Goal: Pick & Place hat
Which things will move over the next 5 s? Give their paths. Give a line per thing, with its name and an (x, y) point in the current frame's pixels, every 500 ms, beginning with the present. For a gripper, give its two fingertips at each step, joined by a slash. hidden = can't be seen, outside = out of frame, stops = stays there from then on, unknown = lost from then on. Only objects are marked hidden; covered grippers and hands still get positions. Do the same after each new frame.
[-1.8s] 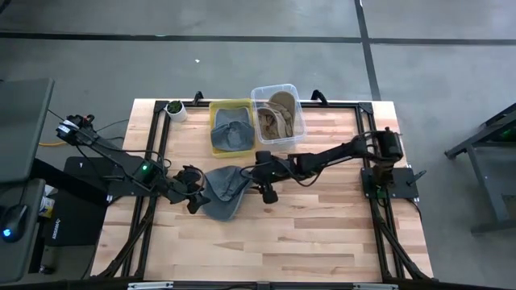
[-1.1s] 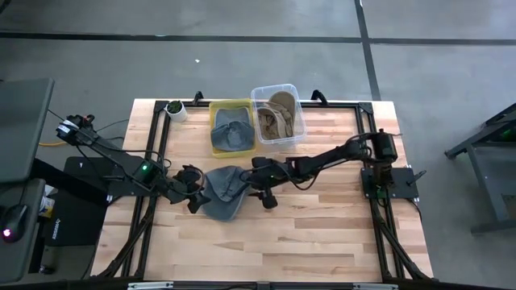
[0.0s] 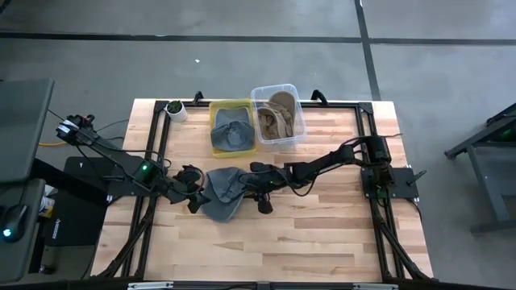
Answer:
blue denim cap: (223, 193) (230, 183) (241, 171) (245, 154) (246, 135) (252, 137) (255, 143) (255, 147) (253, 151) (258, 144) (263, 143)
robot's left gripper: (204, 191)/(210, 200) (204, 191)/(210, 200) (207, 192)/(213, 201) (214, 186)/(219, 195) (217, 169)/(223, 175) (217, 152)/(224, 151) (225, 143)/(230, 140) (226, 140)/(230, 136) (230, 148)/(234, 143) stops
robot's right gripper: (242, 199)/(241, 191) (246, 191)/(246, 190) (258, 183)/(258, 182) (261, 168)/(261, 168) (260, 150)/(260, 150) (262, 156)/(262, 155) (262, 159)/(262, 158) (262, 161)/(262, 161) (265, 164)/(265, 163) (269, 158)/(269, 157) (273, 159)/(273, 158)

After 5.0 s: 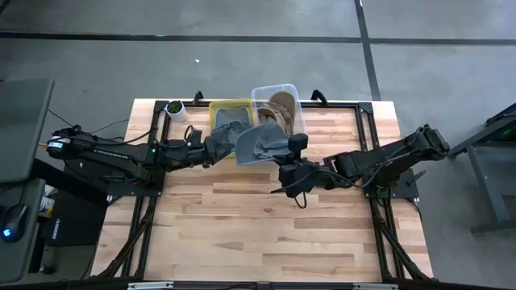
blue denim cap: (263, 143) (256, 143) (248, 147) (246, 149) (246, 150) (246, 151) (246, 151) (247, 149) (246, 133) (234, 123) (227, 102)
robot's left gripper: (231, 151)/(235, 146) (231, 152)/(234, 146) (237, 154)/(240, 149) (237, 153)/(239, 149) (238, 152)/(239, 150) (239, 152)/(239, 152) (239, 151)/(239, 151) (238, 148)/(238, 148) (238, 130)/(238, 130) (228, 116)/(228, 116) (212, 90)/(212, 90)
robot's right gripper: (273, 159)/(273, 158) (269, 158)/(269, 157) (260, 161)/(260, 160) (257, 164)/(257, 163) (258, 163)/(258, 163) (259, 164)/(259, 163) (259, 164)/(259, 162) (261, 167)/(261, 159) (272, 154)/(273, 143) (300, 142)/(302, 131) (301, 147)/(303, 136)

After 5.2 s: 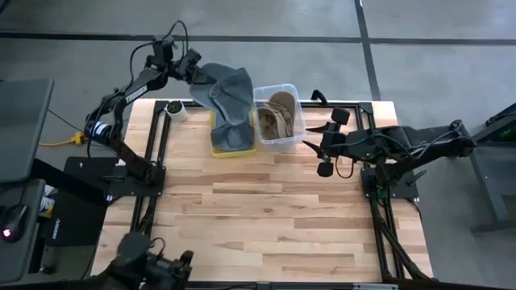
blue denim cap: (224, 93) (230, 102) (235, 111) (238, 118) (239, 122) (240, 125) (240, 125) (242, 126) (243, 126) (240, 116) (232, 110)
robot's left gripper: (217, 83)/(217, 83) (218, 83)/(218, 83) (227, 93)/(227, 93) (238, 109)/(238, 109) (238, 110)/(238, 110) (238, 110)/(238, 110) (238, 111)/(238, 110) (239, 111)/(237, 110) (236, 97)/(232, 95) (231, 63)/(226, 65) (222, 44)/(218, 49)
robot's right gripper: (302, 142)/(305, 132) (303, 141)/(306, 131) (284, 122)/(288, 113) (270, 114)/(272, 107) (259, 118)/(260, 112) (252, 117)/(253, 111) (252, 113)/(252, 113) (253, 115)/(253, 115) (255, 114)/(255, 114) (252, 103)/(253, 103) (247, 103)/(247, 103)

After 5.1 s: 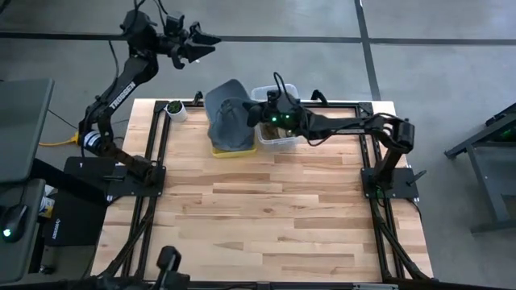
blue denim cap: (230, 112) (226, 115) (225, 118) (229, 121) (232, 125) stops
robot's left gripper: (220, 42)/(216, 48) (212, 40)/(207, 48) (213, 41)/(209, 49) (213, 40)/(209, 47) (213, 40)/(209, 47) (213, 40)/(209, 48) (213, 42)/(209, 49) (213, 43)/(209, 50) (213, 55)/(207, 62) stops
robot's right gripper: (244, 103)/(244, 103) (236, 105)/(236, 105) (237, 108)/(237, 108) (237, 109)/(237, 109) (234, 109)/(238, 109) (229, 105)/(233, 105) (229, 110)/(232, 109) (240, 106)/(242, 103) (241, 128)/(241, 124) (234, 145)/(234, 140) (229, 153)/(230, 144)

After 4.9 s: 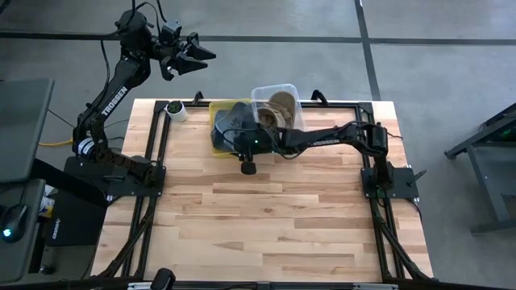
robot's left gripper: (213, 58)/(207, 65) (213, 59)/(207, 65) (213, 60)/(207, 65) (213, 60)/(207, 66) (213, 60)/(207, 66) (214, 58)/(208, 63) (214, 57)/(208, 62) (214, 57)/(209, 61) (214, 57)/(209, 62) (211, 68)/(207, 75) (203, 97)/(198, 103)
robot's right gripper: (230, 152)/(230, 145) (226, 156)/(228, 145) (224, 147)/(229, 136) (226, 144)/(229, 138) (223, 143)/(223, 143) (224, 121)/(224, 121) (220, 126)/(220, 126) (216, 129)/(217, 127) (215, 131)/(219, 123) (240, 140)/(241, 133) (275, 133)/(276, 127)

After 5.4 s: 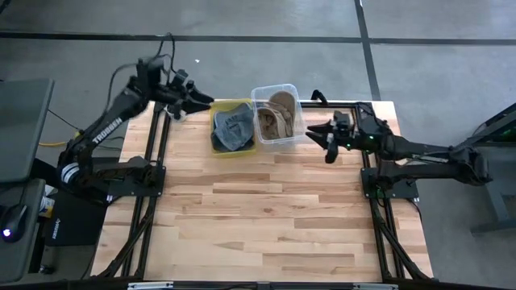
robot's left gripper: (212, 102)/(209, 108) (227, 122)/(227, 128) (224, 134)/(225, 139) (209, 136)/(210, 140) (196, 133)/(197, 138) (193, 134)/(195, 139) (192, 133)/(194, 137) (192, 132)/(194, 137) (193, 133)/(194, 137) (193, 134)/(197, 140) (193, 134)/(198, 140)
robot's right gripper: (303, 132)/(305, 128) (314, 141)/(314, 136) (333, 145)/(333, 140) (338, 146)/(338, 141) (340, 147)/(340, 142) (335, 142)/(334, 138) (335, 148)/(334, 144) (333, 151)/(332, 147) (332, 156)/(331, 151) (330, 149)/(331, 143) (335, 133)/(338, 129)

